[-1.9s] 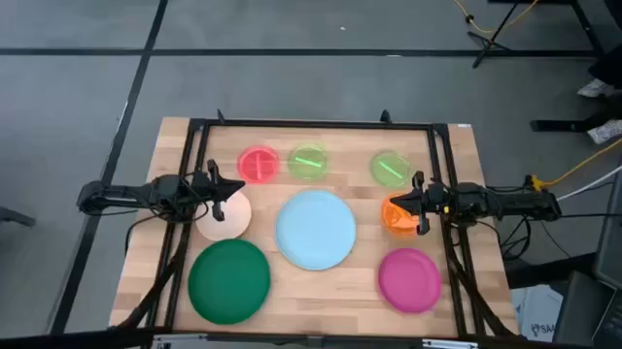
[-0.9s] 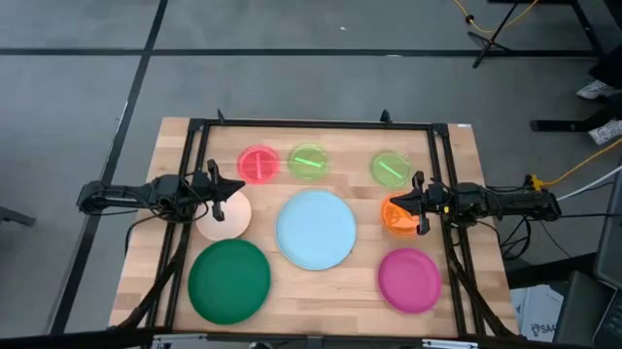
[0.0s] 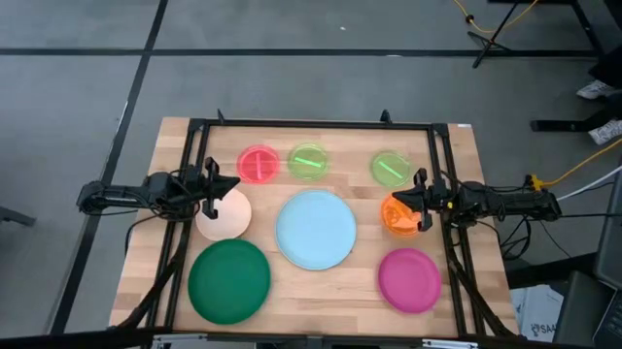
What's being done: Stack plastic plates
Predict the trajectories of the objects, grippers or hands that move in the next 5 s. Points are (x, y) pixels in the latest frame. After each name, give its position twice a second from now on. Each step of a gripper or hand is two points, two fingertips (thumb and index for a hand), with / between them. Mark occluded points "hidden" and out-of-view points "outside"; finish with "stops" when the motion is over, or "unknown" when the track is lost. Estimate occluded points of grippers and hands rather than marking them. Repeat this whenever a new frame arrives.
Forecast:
large dark green plate: (229, 281) (229, 281) (229, 281) (229, 281) (229, 281) (229, 281) (227, 283) (225, 286) (226, 292) (249, 303) (259, 306)
robot's right gripper: (392, 195)/(392, 195) (385, 193)/(385, 193) (351, 195)/(351, 195) (310, 207)/(310, 207) (283, 232)/(283, 230) (270, 255)/(271, 247) (260, 259)/(262, 251) (258, 259)/(260, 251) (260, 267)/(261, 259) stops

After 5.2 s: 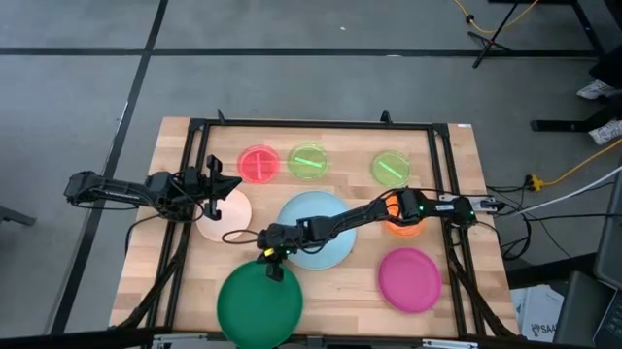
large dark green plate: (259, 305) (263, 302) (269, 288) (278, 274) (296, 254) (310, 233) (315, 230) stops
robot's left gripper: (242, 179)/(242, 179) (242, 179)/(242, 179) (242, 179)/(242, 179) (242, 179)/(242, 180) (242, 179)/(242, 179) (242, 179)/(242, 179) (242, 179)/(242, 179) (242, 179)/(242, 179) (242, 179)/(242, 179) (248, 182)/(248, 182) (260, 189)/(260, 189)
robot's right gripper: (259, 259)/(259, 259) (258, 256)/(258, 256) (264, 241)/(264, 241) (271, 234)/(271, 234) (298, 210)/(298, 210) (315, 191)/(315, 191) (323, 192)/(323, 192) (324, 190)/(324, 188) (327, 193)/(328, 188) (356, 204)/(356, 197) (378, 239)/(378, 232)

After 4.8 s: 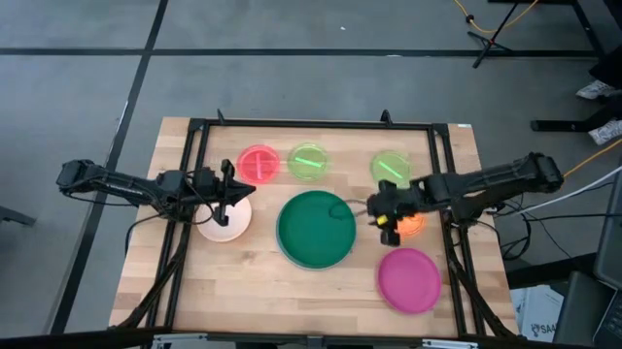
magenta plate: (409, 280) (409, 280) (409, 280) (406, 282) (403, 284) (396, 283) (375, 276) (352, 263) (327, 233) (323, 231) (320, 231)
robot's right gripper: (370, 225)/(370, 217) (391, 249)/(390, 241) (397, 250)/(396, 243) (394, 255)/(393, 248) (394, 255)/(393, 250) (394, 255)/(394, 254) (383, 255)/(383, 254) (359, 233)/(359, 233) (341, 205)/(341, 205) (333, 202)/(334, 202) (332, 205)/(333, 205)

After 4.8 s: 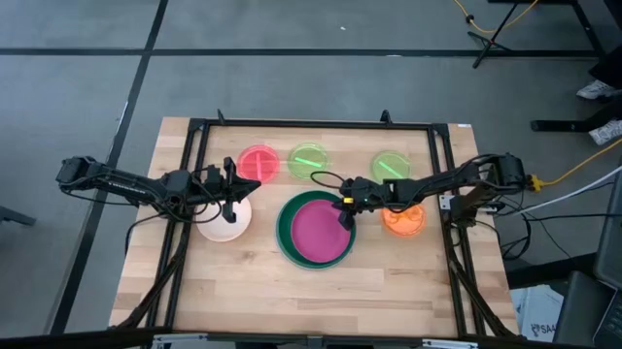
pale pink plate: (224, 214) (224, 214) (224, 214) (224, 214) (224, 214) (224, 214) (224, 214) (224, 214) (224, 214) (226, 211) (239, 208)
passerby's hand: outside outside outside outside outside outside outside outside (575, 9)/(568, 16) (589, 10)/(582, 14) outside
robot's left gripper: (261, 183)/(261, 183) (261, 182)/(261, 182) (264, 189)/(264, 189) (290, 205)/(290, 205) (279, 236)/(279, 236) (281, 237)/(281, 238) (257, 223)/(261, 229) (248, 224)/(252, 229) (246, 224)/(250, 229) (246, 225)/(249, 229) (244, 226)/(245, 227)
robot's right gripper: (333, 205)/(333, 205) (330, 207)/(331, 204) (331, 217)/(332, 209) (344, 251)/(342, 242) (354, 274)/(351, 266) (351, 265)/(349, 257) (350, 255)/(348, 247) stops

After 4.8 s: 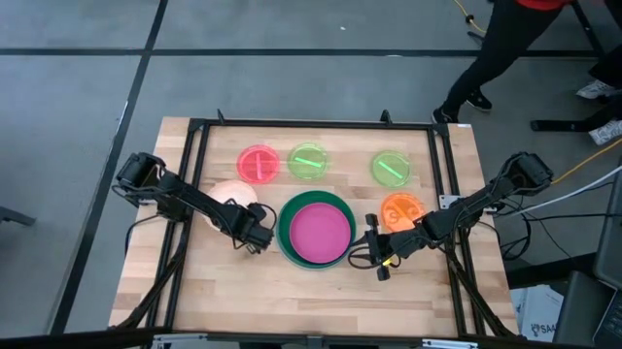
pale pink plate: (229, 207) (255, 210) (280, 213) (306, 220) (315, 223) stops
passerby's hand: outside outside outside outside (588, 5)/(593, 8) (576, 9)/(581, 14) (544, 12)/(549, 16) (513, 24)/(517, 31) (391, 37)/(395, 45) (270, 65)/(275, 73) (162, 92)/(168, 101)
robot's left gripper: (247, 226)/(247, 226) (246, 224)/(247, 225) (279, 238)/(279, 239) (305, 250)/(305, 251) (312, 249)/(312, 250) (312, 253)/(312, 254) (310, 248)/(309, 252) (301, 250)/(301, 257) (287, 229)/(286, 236) (268, 202)/(269, 208) (255, 191)/(257, 197)
robot's right gripper: (350, 255)/(349, 247) (350, 255)/(349, 247) (350, 255)/(349, 247) (351, 255)/(349, 247) (359, 254)/(357, 246) stops

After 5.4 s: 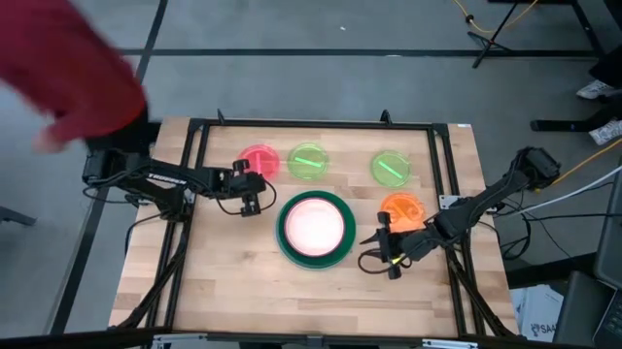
small translucent red plate: (259, 164) (259, 164) (259, 163) (259, 163) (259, 162) (259, 163) (268, 173) (294, 183) (308, 205) (314, 217) (315, 221)
robot's left gripper: (259, 185)/(260, 190) (257, 179)/(258, 185) (256, 179)/(258, 185) (256, 180)/(257, 186) (258, 177)/(259, 182) (260, 182)/(260, 182) (271, 188)/(271, 188) (291, 203)/(291, 203) (300, 229)/(300, 229) (308, 241)/(308, 241) (308, 242)/(308, 243)

